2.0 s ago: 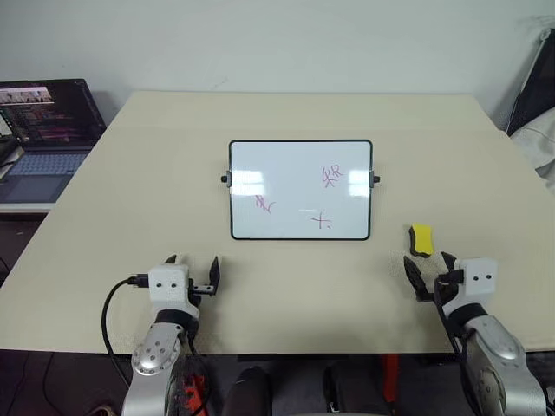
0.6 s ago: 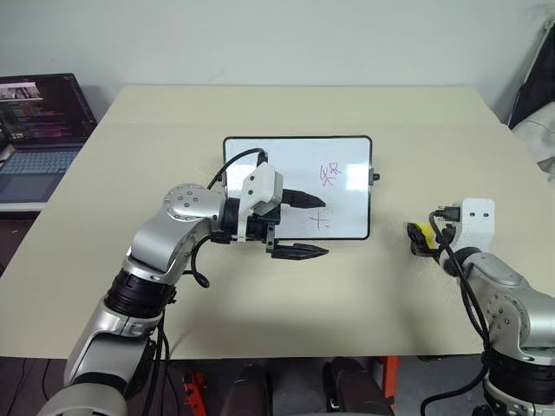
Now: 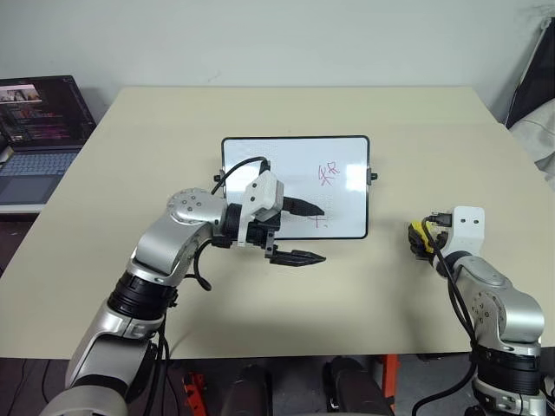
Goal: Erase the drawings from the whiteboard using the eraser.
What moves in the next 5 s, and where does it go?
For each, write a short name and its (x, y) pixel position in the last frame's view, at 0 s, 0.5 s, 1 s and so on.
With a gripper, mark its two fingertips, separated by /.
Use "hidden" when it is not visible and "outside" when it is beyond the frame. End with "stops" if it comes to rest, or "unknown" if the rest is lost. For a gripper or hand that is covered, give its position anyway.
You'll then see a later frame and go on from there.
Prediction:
yellow eraser: (421, 238) (421, 231) (359, 199) (342, 162) (334, 161) (323, 181) (335, 175) (333, 186) (334, 180) (341, 172) (344, 167)
left gripper: (325, 213)/(327, 258) (310, 212)/(318, 254) (286, 196)/(304, 231) (287, 198)/(304, 235) (282, 208)/(299, 243) (282, 211)/(299, 247) (283, 213)/(300, 249) (285, 216)/(301, 252) stops
right gripper: (410, 225)/(431, 225) (407, 221)/(429, 220) (341, 194)/(362, 188) (330, 166)/(349, 157) (327, 166)/(343, 153) (318, 187)/(330, 172) (329, 181)/(343, 167) (328, 192)/(338, 176) (328, 187)/(340, 171) (334, 178)/(348, 164) (336, 172)/(350, 159)

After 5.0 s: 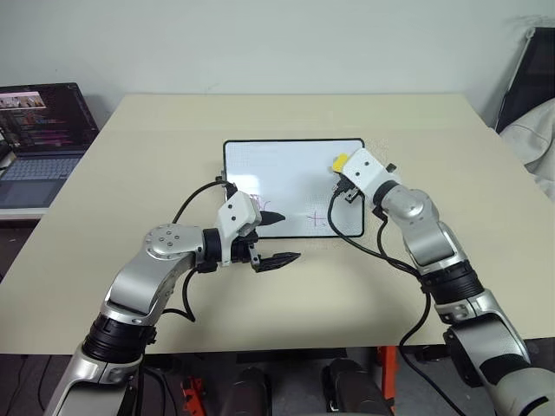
yellow eraser: (344, 167) (351, 171) (356, 230) (347, 218) (324, 224) (319, 227) (328, 224) (342, 224) (330, 209) (315, 209) (321, 215)
left gripper: (286, 218)/(301, 254) (258, 214)/(277, 246) (243, 224)/(265, 252) (254, 233)/(271, 266) (253, 247)/(268, 283) (256, 244)/(270, 280) (257, 244)/(272, 279) (258, 244)/(272, 278) (258, 244)/(272, 278) (258, 244)/(272, 278) (236, 232)/(255, 262)
right gripper: (336, 172)/(350, 159) (337, 171)/(358, 162) (335, 228)/(358, 218) (338, 224)/(349, 206) (319, 232)/(324, 214) (314, 236)/(317, 218) (324, 233)/(328, 215) (338, 232)/(342, 214) (325, 217)/(330, 198) (310, 217)/(314, 198) (314, 222)/(319, 205)

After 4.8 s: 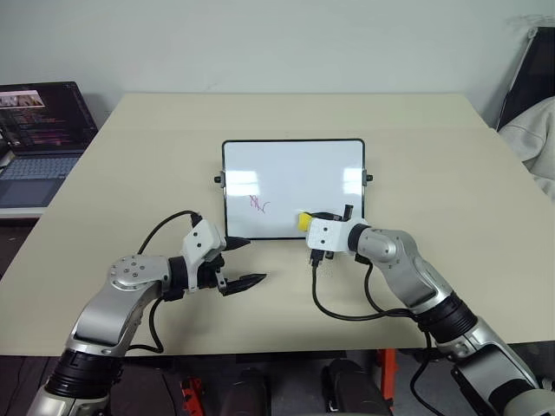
yellow eraser: (312, 223) (333, 203) (338, 241) (311, 225) (284, 209) (264, 206) (272, 192) (278, 184) (282, 188) (331, 158) (404, 204)
left gripper: (251, 241)/(267, 275) (212, 219)/(238, 244) (206, 224)/(235, 244) (206, 223)/(235, 244) (206, 223)/(236, 244) (206, 224)/(236, 245) (208, 227)/(237, 248) (211, 229)/(239, 250) (217, 227)/(244, 250) (256, 215)/(279, 245) (333, 205)/(343, 246)
right gripper: (308, 231)/(310, 213) (324, 209)/(334, 192) (316, 242)/(336, 231) (296, 229)/(310, 215) (275, 215)/(283, 199) (261, 215)/(262, 197) (269, 200)/(272, 182) (275, 192)/(279, 173) (278, 197)/(281, 177) (323, 165)/(335, 147) (390, 202)/(412, 196)

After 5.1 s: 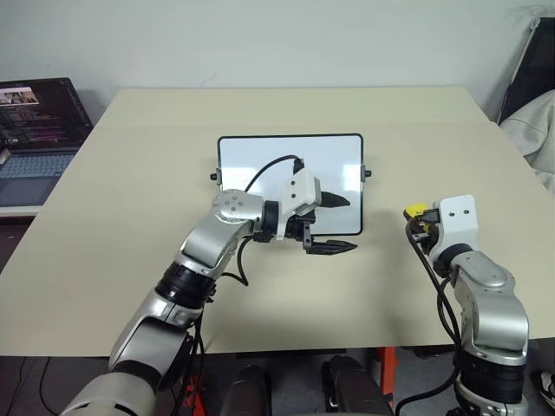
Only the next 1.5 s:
left gripper: (350, 204)/(357, 246) (328, 208)/(340, 247) (306, 212)/(323, 248) (273, 216)/(297, 244)
right gripper: (404, 213)/(428, 210) (404, 203)/(434, 204) (404, 194)/(441, 197) (403, 200)/(446, 198)

